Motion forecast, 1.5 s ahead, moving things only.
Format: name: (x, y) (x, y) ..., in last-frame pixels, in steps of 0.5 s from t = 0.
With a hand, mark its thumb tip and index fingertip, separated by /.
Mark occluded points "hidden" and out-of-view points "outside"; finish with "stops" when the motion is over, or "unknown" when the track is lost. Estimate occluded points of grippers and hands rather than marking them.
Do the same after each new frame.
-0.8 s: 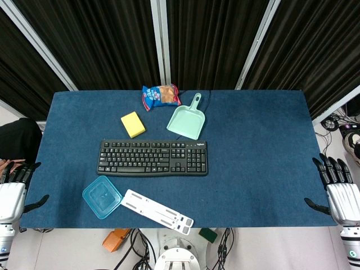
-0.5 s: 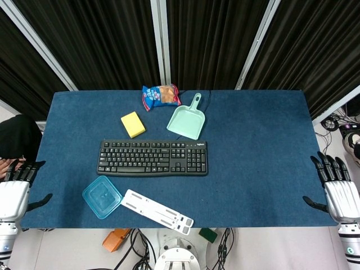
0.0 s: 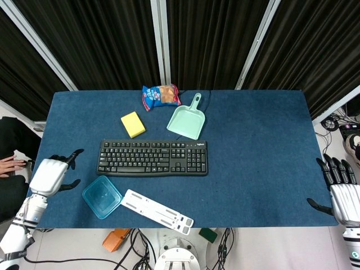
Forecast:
left robot hand: (80, 180)/(84, 150) (91, 168)/(99, 151) (96, 165)/(106, 155) (93, 160)/(101, 149)

